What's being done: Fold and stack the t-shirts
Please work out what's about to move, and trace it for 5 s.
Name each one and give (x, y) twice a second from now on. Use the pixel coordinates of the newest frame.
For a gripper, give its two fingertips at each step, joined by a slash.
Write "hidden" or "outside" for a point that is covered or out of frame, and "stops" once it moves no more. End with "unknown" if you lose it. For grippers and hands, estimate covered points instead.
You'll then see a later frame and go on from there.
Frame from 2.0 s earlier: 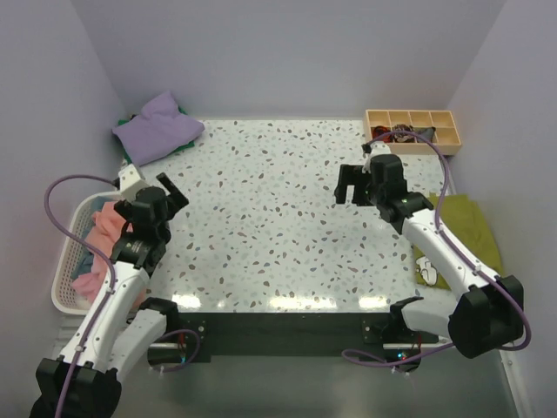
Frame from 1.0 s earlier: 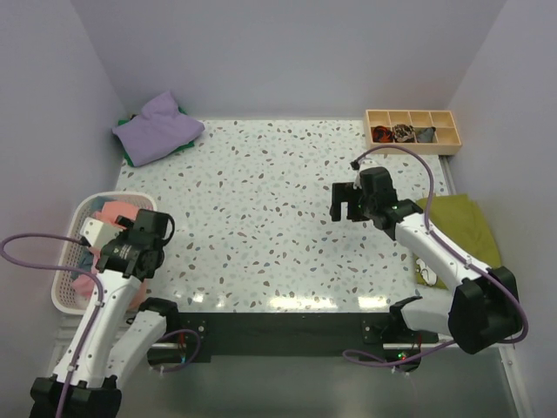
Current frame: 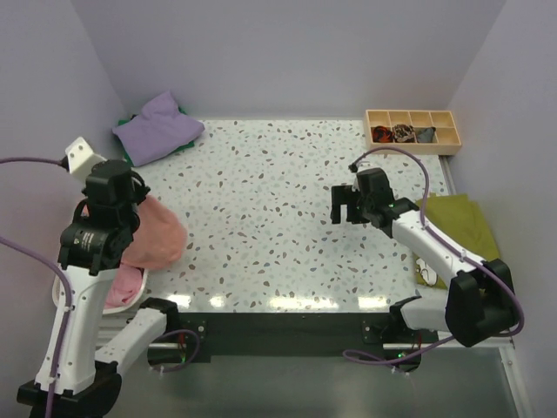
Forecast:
salmon t-shirt: (144, 231) (213, 214) (263, 222) (293, 226) (292, 226) (292, 226) (292, 226) (292, 226) (292, 226) (293, 230) (295, 234)
white laundry basket: (103, 253) (106, 253) (114, 250) (119, 249) (118, 249) (110, 251) (106, 252) stops
robot's left gripper: (133, 180)/(133, 180) (271, 182)/(271, 182) (333, 211)/(333, 211) (305, 177)/(329, 186) (205, 214)/(232, 209) (161, 219)/(187, 204) (165, 219)/(190, 204) (206, 213)/(231, 206) (222, 217)/(232, 215) (238, 217)/(251, 216) (233, 230)/(251, 230)
robot's right gripper: (332, 216)/(360, 214) (348, 200)/(380, 200) (360, 201)/(392, 206) (365, 197)/(398, 203) (338, 211)/(368, 212) (309, 238)/(335, 230) (305, 249)/(331, 236) (318, 230)/(318, 229) (320, 215)/(320, 215) stops

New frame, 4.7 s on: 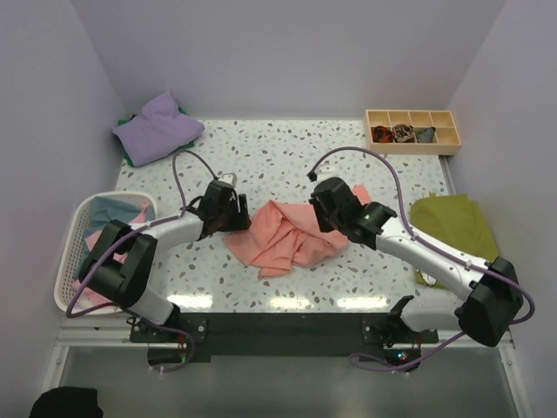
salmon t-shirt: (293, 232) (296, 236) (298, 240) (298, 242) (281, 210) (281, 193) (280, 196) (276, 203) (274, 193) (276, 166) (278, 180)
robot's left gripper: (233, 225)/(250, 224) (229, 238)/(249, 239) (237, 246)/(255, 248) (248, 251)/(248, 251) (235, 181)/(235, 181) (192, 143)/(192, 143) (173, 135)/(173, 135) (150, 138)/(150, 138) (179, 141)/(179, 141) (200, 111)/(200, 111) (159, 124)/(159, 124)
robot's right gripper: (319, 217)/(322, 216) (313, 222)/(323, 218) (308, 238)/(322, 232) (320, 228)/(320, 228) (331, 191)/(332, 191) (350, 174)/(351, 174) (369, 156)/(370, 156) (371, 163)/(371, 162) (357, 152)/(357, 152) (351, 125)/(352, 125) (360, 142)/(360, 142)

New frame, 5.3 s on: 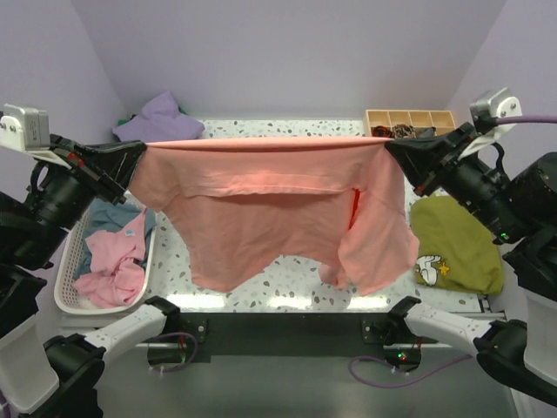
salmon t-shirt: (278, 207) (269, 221) (278, 219) (277, 219) (277, 219) (277, 219) (277, 219) (277, 219) (277, 219) (285, 224) (287, 240)
robot's left gripper: (143, 139)/(143, 139) (182, 157)/(182, 157) (175, 175)/(202, 171) (199, 208)/(220, 205) (199, 214)/(219, 209) (201, 215)/(218, 211) (202, 217)/(221, 212) (203, 223)/(221, 219) (209, 221)/(209, 221) (202, 196)/(202, 196) (185, 202)/(185, 202)
robot's right gripper: (387, 136)/(387, 135) (332, 167)/(333, 167) (326, 171)/(358, 161) (314, 228)/(342, 224) (306, 217)/(314, 217) (318, 202)/(318, 202) (326, 202)/(326, 202) (331, 197)/(332, 197) (333, 200)/(333, 200) (353, 195)/(354, 195) (390, 196)/(390, 196)

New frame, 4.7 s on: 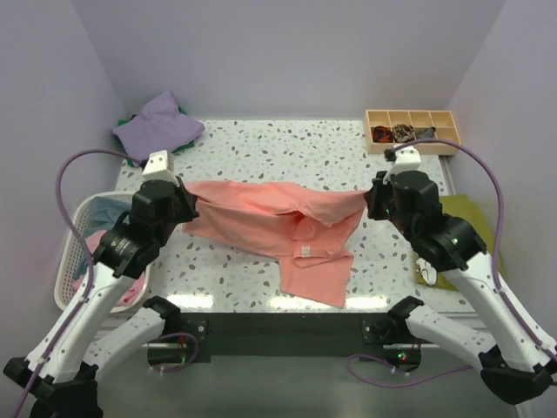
salmon t-shirt: (285, 230) (288, 249) (294, 261) stops
robot's left gripper: (194, 197)/(194, 197) (180, 220)/(180, 220) (210, 244)/(210, 244) (209, 228)/(225, 223) (220, 222)/(239, 219) (217, 232)/(237, 232) (218, 245)/(238, 245) (228, 238)/(228, 238) (220, 237)/(239, 238) (228, 236)/(231, 236) (219, 228)/(235, 229)
robot's right gripper: (367, 193)/(368, 193) (421, 205)/(421, 205) (379, 187)/(379, 187) (347, 177)/(348, 177) (351, 173)/(352, 173) (354, 175)/(354, 175) (353, 178)/(354, 178) (354, 181)/(355, 181) (355, 183)/(356, 182) stops

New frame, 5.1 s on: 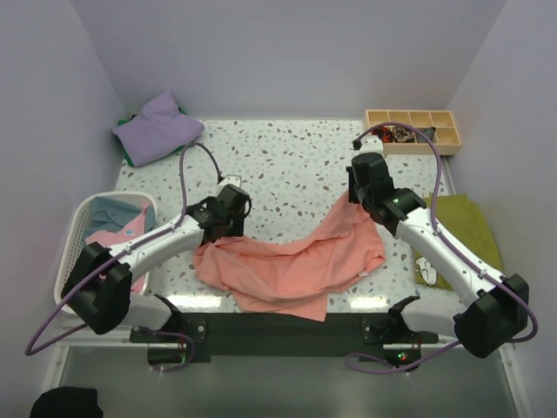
salmon t-shirt: (296, 263) (296, 263) (296, 263) (294, 260) (290, 252) (286, 232) (324, 251) (294, 275) (283, 261) (276, 227) (274, 218)
robot's left gripper: (220, 226)/(237, 228) (226, 237)/(242, 242) (228, 239)/(244, 245) (229, 241)/(229, 241) (226, 201)/(226, 201) (186, 189)/(186, 189) (162, 207)/(162, 207) (196, 214)/(196, 214) (216, 200)/(216, 200) (210, 173)/(210, 173) (202, 179)/(222, 175)
robot's right gripper: (356, 186)/(356, 186) (355, 185)/(356, 185) (354, 186)/(354, 186) (356, 185)/(356, 185) (374, 174)/(375, 174) (439, 168)/(440, 168) (536, 200)/(536, 200) (414, 182)/(414, 182) (366, 173)/(367, 173) (355, 141)/(356, 141) (339, 161)/(365, 164)

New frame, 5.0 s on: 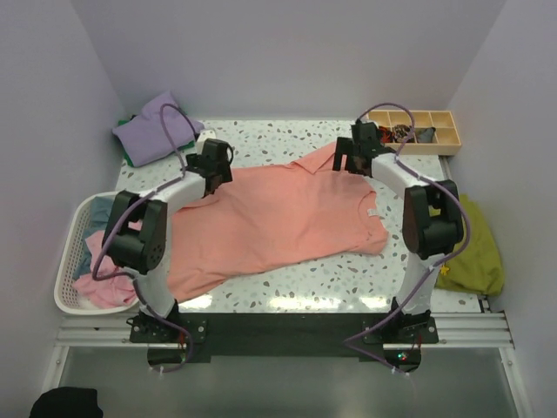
robot's left gripper: (201, 178)/(222, 174) (210, 194)/(233, 191) (208, 192)/(233, 188) (199, 189)/(227, 183) (186, 189)/(217, 182) (184, 188)/(215, 181) stops
robot's right gripper: (339, 166)/(366, 170) (342, 203)/(369, 207) (341, 194)/(368, 197) (341, 193)/(368, 196) (340, 198)/(366, 201) (340, 196)/(367, 199) (343, 197)/(370, 200) (345, 196)/(374, 198) (350, 192)/(379, 195) stops

